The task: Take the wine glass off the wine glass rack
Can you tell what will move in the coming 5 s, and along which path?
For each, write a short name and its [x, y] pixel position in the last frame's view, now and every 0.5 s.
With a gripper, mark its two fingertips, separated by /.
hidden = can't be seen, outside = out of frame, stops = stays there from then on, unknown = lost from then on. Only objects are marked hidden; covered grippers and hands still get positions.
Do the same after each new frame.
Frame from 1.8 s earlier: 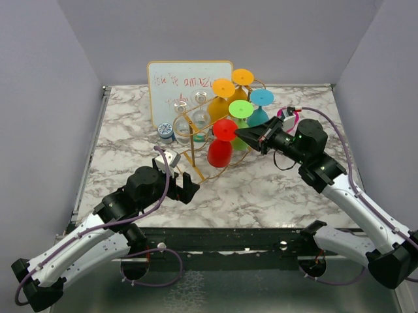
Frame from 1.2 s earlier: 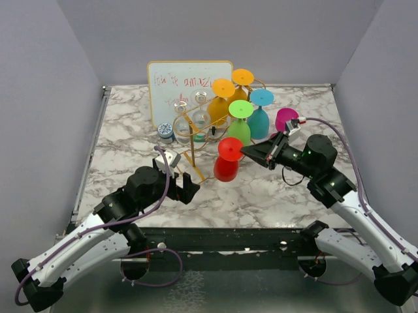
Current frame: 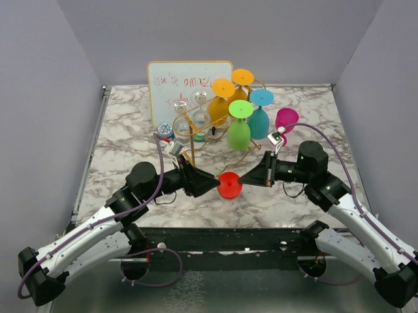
red wine glass: [229, 185] [229, 185] [226, 177] [228, 184] [227, 185] [225, 182] [225, 196] [226, 195] [231, 199] [233, 199] [238, 199]
robot's left gripper: [215, 176]/[220, 181] [222, 184]/[223, 186] [223, 185]/[223, 185] [223, 186]/[223, 186] [223, 186]/[224, 186] [223, 189]/[223, 189] [218, 207]/[218, 207] [214, 212]/[214, 213] [215, 218]/[215, 218] stops
robot's right gripper: [239, 180]/[239, 180] [238, 181]/[238, 181] [238, 181]/[239, 181] [236, 181]/[236, 181] [236, 182]/[236, 182] [236, 179]/[241, 179] [241, 176]/[253, 178] [243, 179]/[247, 182] [246, 177]/[247, 178] [248, 180]/[245, 181] [254, 182]/[250, 183]

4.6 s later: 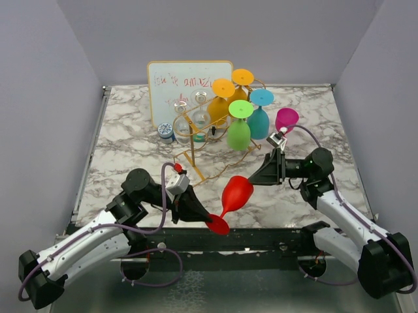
red wine glass: [234, 199] [239, 199] [243, 199] [246, 199] [246, 197] [248, 192] [253, 184] [281, 179] [307, 159] [314, 137] [312, 132]
robot's left gripper: [214, 219]/[214, 219] [214, 220]/[214, 220] [213, 220]/[213, 220] [215, 218]/[215, 219] [216, 214]/[215, 219] [217, 195]/[215, 219] [202, 186]/[210, 209] [177, 171]/[195, 187] [166, 168]/[186, 182] [170, 168]/[190, 182] [170, 168]/[190, 182]
robot's right gripper: [249, 180]/[246, 182] [255, 183]/[251, 183] [255, 185]/[254, 185] [257, 188]/[256, 188] [255, 187]/[255, 187] [253, 182]/[253, 182] [253, 178]/[253, 178] [279, 168]/[279, 168] [305, 146]/[305, 146] [313, 125]/[313, 125] [309, 119]/[309, 119]

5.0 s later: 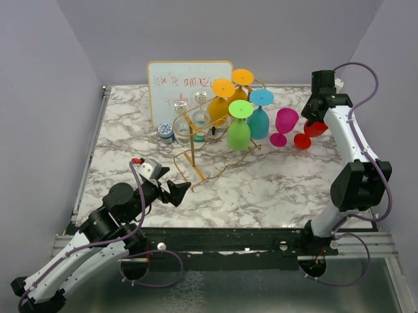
robot's left gripper: [170, 168]/[190, 182] [172, 169]/[192, 183] [174, 170]/[193, 184] [175, 170]/[194, 184] [176, 171]/[195, 185] [178, 171]/[196, 186] [180, 171]/[198, 186] [180, 172]/[199, 186] [181, 172]/[200, 186] stops
robot's right gripper: [309, 118]/[309, 118] [304, 113]/[305, 113] [303, 116]/[303, 116] [301, 115]/[303, 116] [303, 106]/[306, 107] [303, 97]/[310, 100] [279, 127]/[284, 131] [252, 144]/[255, 146] [249, 125]/[251, 129] [245, 112]/[246, 114] [245, 113]/[246, 114]

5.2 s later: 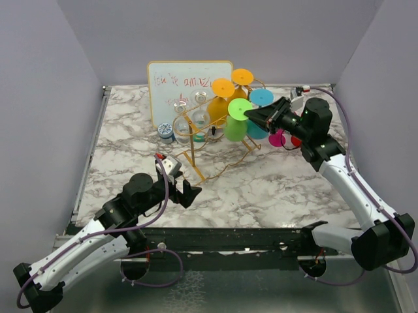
green wine glass: [237, 121] [239, 128] [239, 125] [239, 122] [240, 126] [241, 127] [241, 128] [240, 135] [242, 159] [241, 169] [239, 177]
robot's left gripper: [184, 173]/[201, 188] [184, 174]/[202, 189] [185, 174]/[203, 189] [185, 174]/[203, 189] [185, 174]/[203, 189] [185, 174]/[203, 189] [186, 174]/[203, 189] [185, 173]/[202, 190] [191, 168]/[206, 185] [213, 170]/[223, 181] [225, 176]/[231, 184]
robot's right gripper: [246, 113]/[246, 114] [247, 112]/[247, 114] [247, 112]/[248, 113] [249, 113]/[249, 113] [251, 119]/[251, 119] [252, 117]/[252, 117] [255, 120]/[255, 120] [257, 126]/[257, 126] [251, 156]/[251, 156] [251, 172]/[251, 172] [252, 178]/[252, 178]

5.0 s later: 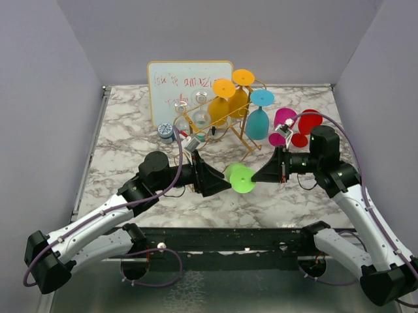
green wine glass: [239, 177] [240, 178] [240, 179] [241, 181] [238, 181] [235, 181] [235, 187] [238, 193] [241, 196] [245, 197] [246, 196]
robot's left gripper: [225, 176]/[231, 184] [231, 181]/[234, 185] [236, 185]/[239, 189] [238, 183]/[239, 186] [239, 183]/[239, 183] [234, 191]/[234, 191] [222, 204]/[222, 204] [220, 213]/[220, 213] [217, 218]/[217, 218] stops
robot's right gripper: [252, 178]/[252, 178] [253, 180]/[253, 180] [252, 181]/[252, 181] [253, 182]/[253, 182] [254, 182]/[254, 182] [251, 175]/[254, 172] [246, 168]/[252, 170] [247, 172]/[245, 171] [253, 184]/[250, 182] [256, 186]/[255, 185] [255, 186]/[255, 186]

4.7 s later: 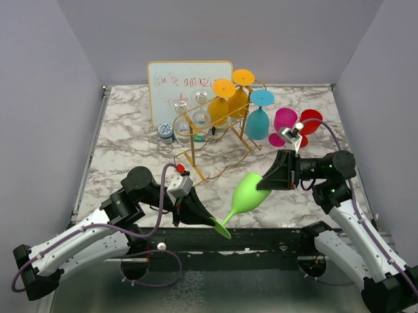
green wine glass: [246, 198] [246, 195] [245, 193] [248, 190] [264, 175] [280, 162] [293, 153] [298, 148] [291, 148] [291, 145] [286, 143]
robot's left gripper: [217, 221]/[217, 221] [217, 212]/[216, 218] [211, 197]/[215, 215] [208, 184]/[217, 206] [194, 174]/[208, 194] [178, 175]/[196, 191] [175, 175]/[193, 191] [182, 177]/[199, 194] stops
robot's right gripper: [256, 186]/[255, 185] [255, 186]/[254, 186] [252, 184]/[252, 184] [250, 182]/[250, 182] [263, 164]/[264, 164] [280, 151]/[281, 151] [299, 141]/[300, 141] [290, 140]/[290, 140] [283, 140]/[283, 140] [282, 137]/[282, 137] [278, 136]/[279, 136]

